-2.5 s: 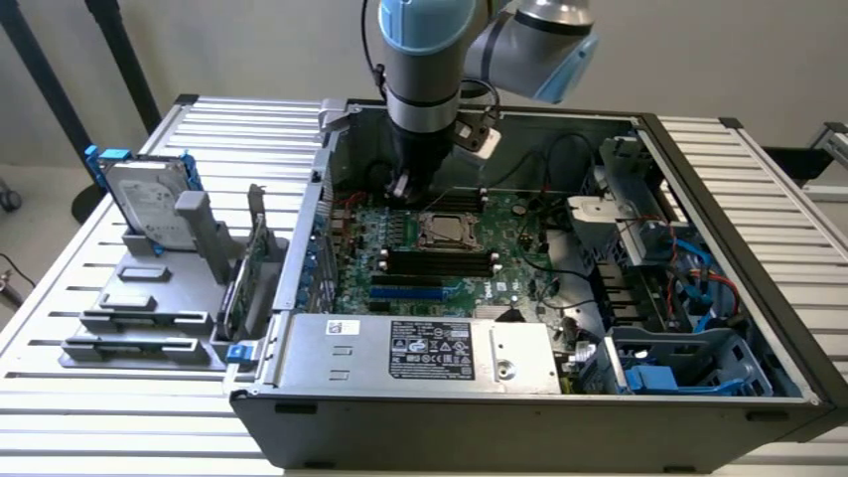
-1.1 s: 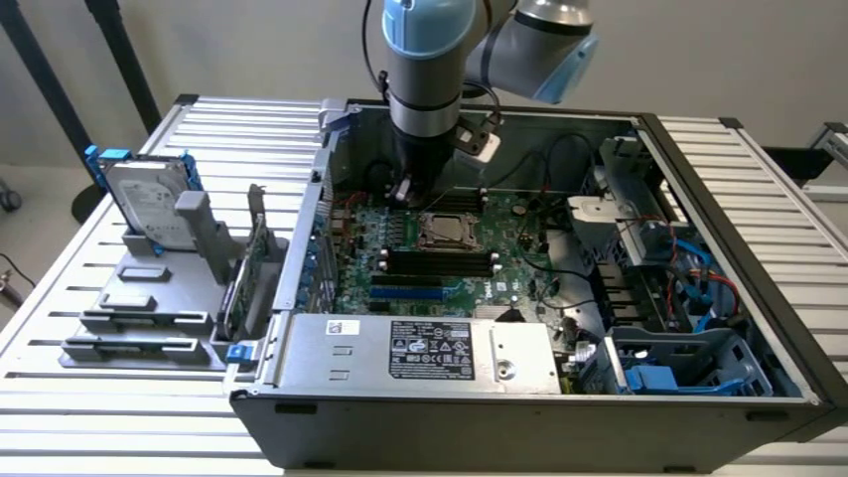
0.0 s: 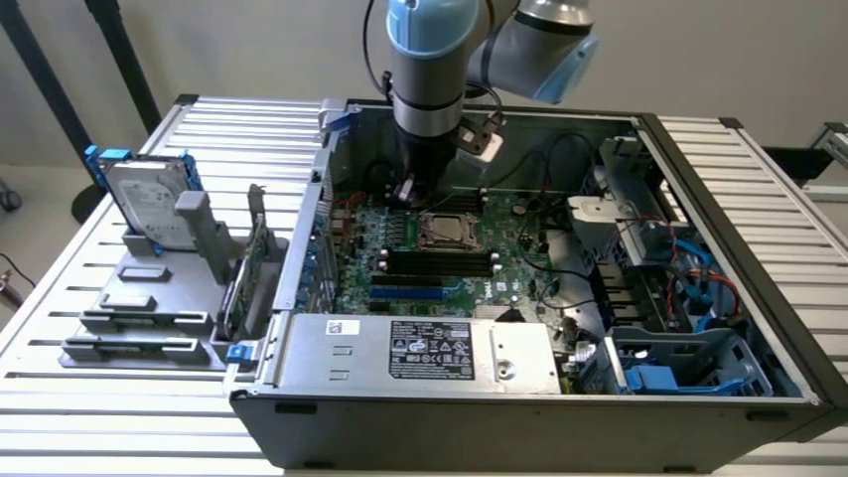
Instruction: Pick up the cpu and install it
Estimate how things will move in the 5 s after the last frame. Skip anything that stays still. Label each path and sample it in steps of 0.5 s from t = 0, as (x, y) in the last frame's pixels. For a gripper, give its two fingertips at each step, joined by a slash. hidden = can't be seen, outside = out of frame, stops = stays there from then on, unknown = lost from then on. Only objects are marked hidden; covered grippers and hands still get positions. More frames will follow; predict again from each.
gripper: (424, 208)/(424, 208) (425, 209)/(425, 209) (426, 210)/(426, 210) (427, 211)/(427, 210) (429, 211)/(429, 211) (431, 212)/(431, 212) (432, 213)/(432, 212) (434, 213)/(434, 213) (435, 214)/(436, 213) stops

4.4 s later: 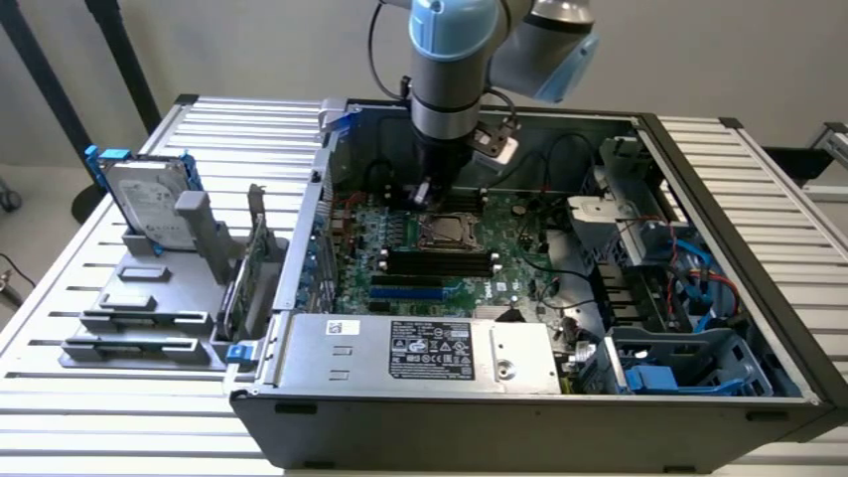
gripper: (437, 214)/(438, 213) (440, 214)/(440, 214) (444, 214)/(444, 214) (448, 214)/(448, 214) (452, 214)/(452, 214) stops

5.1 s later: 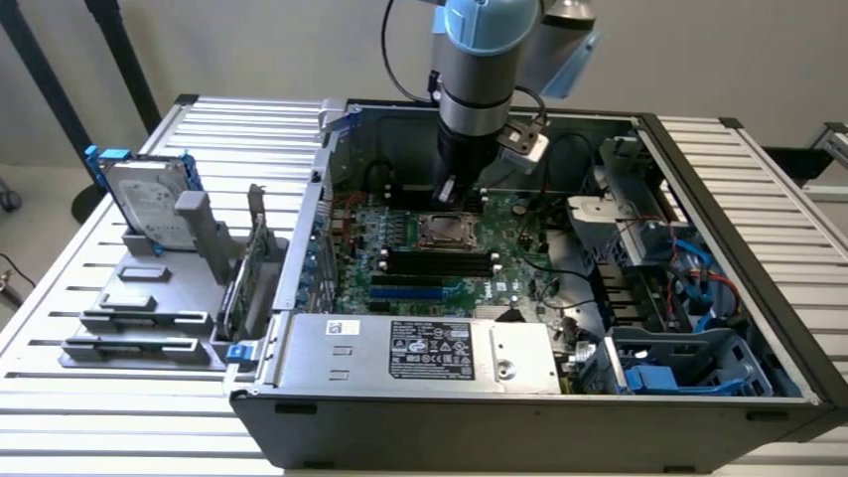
gripper: (458, 211)/(458, 211) (457, 213)/(457, 213) (451, 216)/(451, 216) (439, 218)/(439, 218) (432, 220)/(432, 220) (428, 222)/(428, 221) (426, 223)/(426, 222) (425, 227)/(426, 227) stops

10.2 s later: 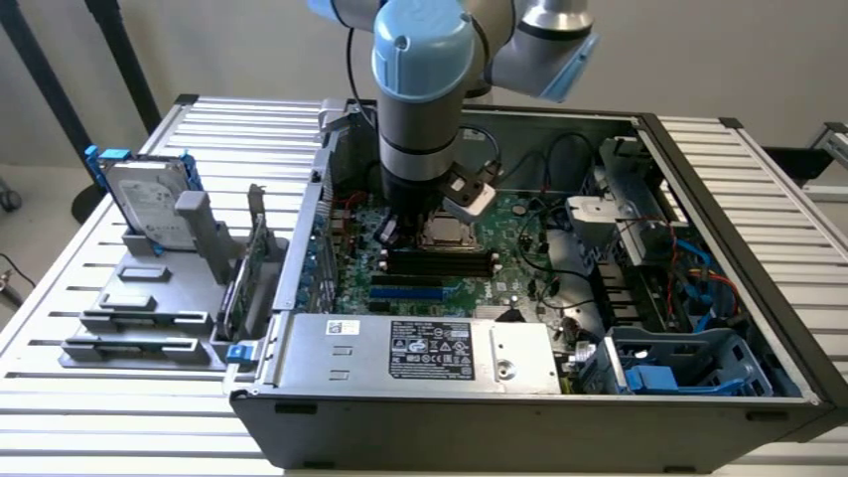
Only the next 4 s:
gripper: (413, 248)/(414, 247) (413, 249)/(413, 249) (413, 243)/(414, 243) (414, 231)/(414, 231) (412, 223)/(413, 222) (411, 219)/(411, 219) (409, 216)/(410, 215) stops

